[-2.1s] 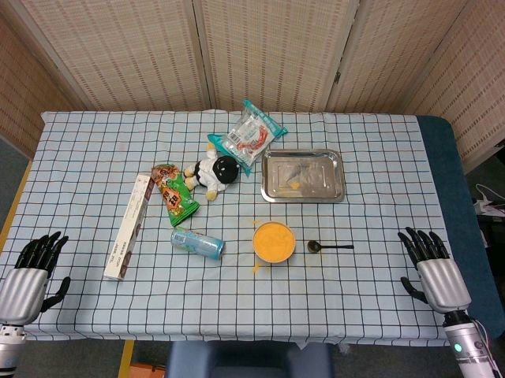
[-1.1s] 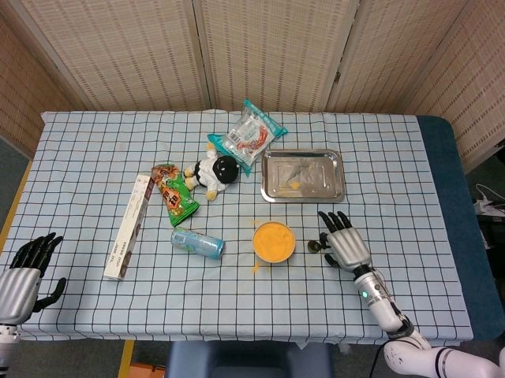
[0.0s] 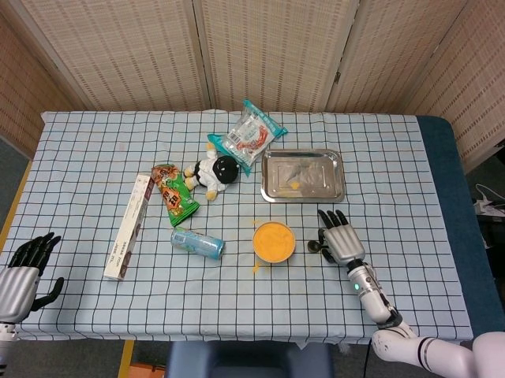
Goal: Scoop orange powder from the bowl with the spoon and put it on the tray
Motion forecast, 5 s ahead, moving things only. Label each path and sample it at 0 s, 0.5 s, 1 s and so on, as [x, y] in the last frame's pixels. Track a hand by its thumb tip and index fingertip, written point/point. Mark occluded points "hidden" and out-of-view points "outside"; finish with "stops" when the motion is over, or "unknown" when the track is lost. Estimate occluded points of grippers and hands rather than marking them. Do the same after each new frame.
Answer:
black spoon: [330, 246] [330, 245] [317, 234] [290, 236] [284, 237] stops
right robot hand: [324, 250]/[321, 241] [324, 246]/[322, 240] [310, 236]/[308, 228] [286, 237]/[279, 223] [293, 235]/[285, 219] [303, 231]/[298, 220] [305, 229]/[303, 223] stops

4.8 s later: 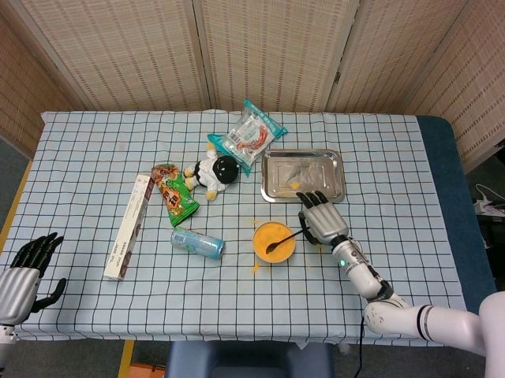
black spoon: [286, 240] [282, 237] [282, 224] [285, 233] [285, 233] [282, 226] [283, 235] [287, 235] [292, 244] [287, 235] [286, 236]
right robot hand: [305, 231]/[302, 224] [302, 228]/[300, 221] [301, 215]/[297, 206] [303, 222]/[298, 213] [303, 222]/[298, 212] [300, 217]/[295, 206] [303, 228]/[296, 216] [305, 224]/[301, 214] [308, 232]/[302, 222] [305, 225]/[299, 214] [304, 226]/[298, 214]

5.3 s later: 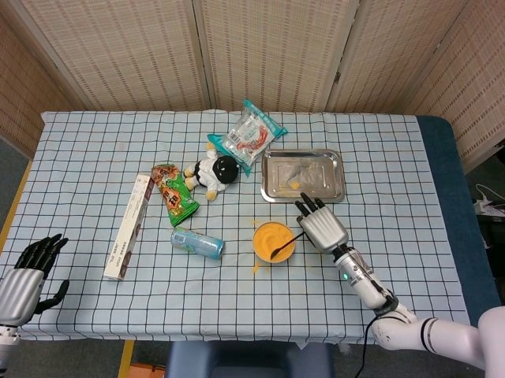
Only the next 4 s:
black spoon: [288, 244] [285, 234] [281, 224] [281, 221] [281, 232] [285, 233] [290, 212] [294, 195] [294, 187]
right robot hand: [305, 233]/[299, 221] [300, 224]/[293, 212] [299, 215]/[292, 203] [300, 214]/[293, 201] [298, 225]/[291, 213] [301, 224]/[295, 212] [309, 205]/[304, 193] [318, 191]/[314, 169] [323, 186]/[319, 145]

